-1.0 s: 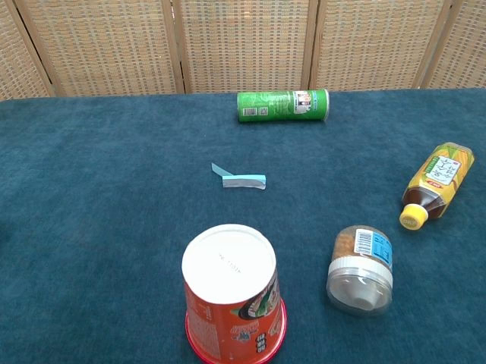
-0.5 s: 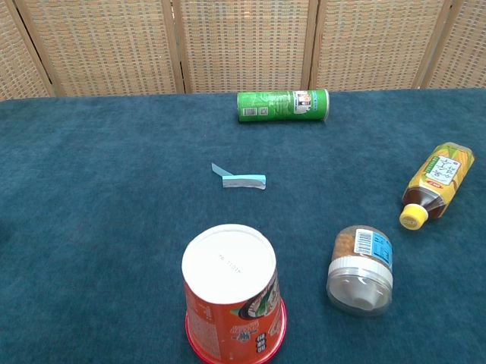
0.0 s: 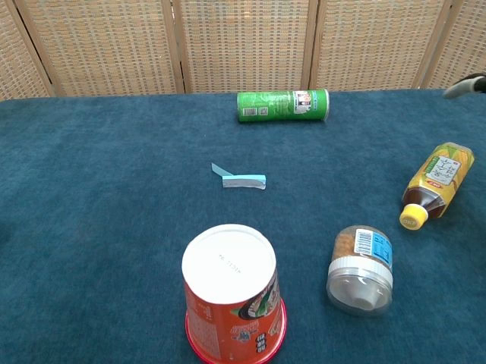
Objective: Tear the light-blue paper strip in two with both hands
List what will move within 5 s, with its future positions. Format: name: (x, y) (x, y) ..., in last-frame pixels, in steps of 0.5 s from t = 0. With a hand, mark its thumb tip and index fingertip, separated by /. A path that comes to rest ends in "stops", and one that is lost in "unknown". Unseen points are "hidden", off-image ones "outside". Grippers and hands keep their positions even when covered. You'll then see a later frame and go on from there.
light-blue sticky note pad: (244, 181) (244, 181) (244, 181) (244, 181) (244, 181) (244, 181) (242, 182) (238, 187) (226, 168) (219, 168) (210, 165)
light-blue paper strip: (222, 171) (222, 171) (222, 171) (222, 171) (222, 171) (222, 171) (220, 173) (213, 181) (200, 157) (185, 163) (178, 158)
left robot hand: outside outside outside outside outside outside outside outside outside (33, 107)/(65, 49) (86, 133)/(106, 94)
right robot hand: (484, 155)/(445, 96) (370, 172)/(345, 132) (301, 186)/(288, 158) (283, 187)/(275, 168) (268, 185)/(264, 171) (264, 186)/(262, 173) (262, 185)/(261, 175) (258, 184)/(257, 176) (248, 168)/(247, 159) (243, 165)/(241, 155) (235, 165)/(233, 155)

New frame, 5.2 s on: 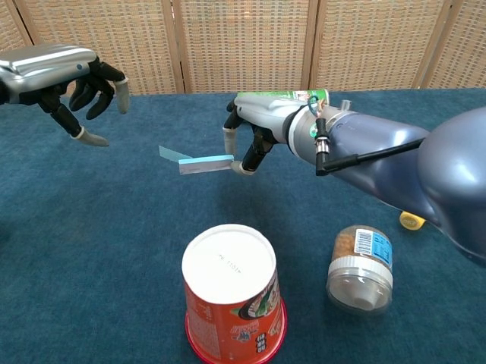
light-blue sticky note pad: (207, 165) (207, 169) (208, 164) (209, 164) (209, 162) (209, 161) (211, 159) (220, 158) (234, 159) (241, 181) (230, 192)
light-blue paper strip: (175, 156) (174, 163) (178, 155) (177, 157) (179, 155) (179, 154) (178, 156) (172, 156) (141, 150) (103, 173) (90, 190)
left robot hand: (107, 143)/(123, 111) (130, 158)/(153, 136) (140, 159)/(165, 138) (153, 159)/(176, 141) (168, 160)/(185, 148) (175, 162)/(182, 154) (177, 163)/(178, 156) (169, 161)/(170, 155) (137, 153)/(139, 148) (84, 152)/(109, 114) outside
right robot hand: (232, 165)/(230, 155) (232, 166)/(229, 155) (233, 163)/(232, 153) (234, 162)/(233, 152) (233, 161)/(233, 151) (234, 159)/(233, 150) (236, 157)/(236, 148) (244, 155)/(243, 147) (258, 158)/(257, 149) (267, 170)/(260, 144) (326, 137)/(306, 74)

